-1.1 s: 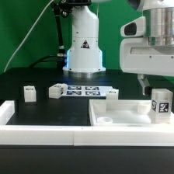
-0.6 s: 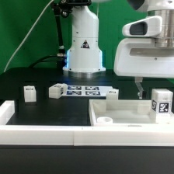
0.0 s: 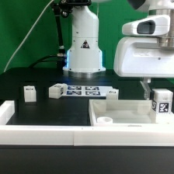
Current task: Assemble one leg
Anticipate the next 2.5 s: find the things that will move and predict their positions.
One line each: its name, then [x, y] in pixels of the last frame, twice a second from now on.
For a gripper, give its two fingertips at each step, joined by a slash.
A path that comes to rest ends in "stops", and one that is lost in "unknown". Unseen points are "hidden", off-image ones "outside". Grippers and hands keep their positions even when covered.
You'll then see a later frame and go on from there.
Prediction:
gripper: [154, 99]/[171, 100] [156, 99]/[170, 99] [155, 98]/[169, 100] [158, 97]/[167, 100] [160, 97]/[163, 99] [158, 96]/[167, 101]

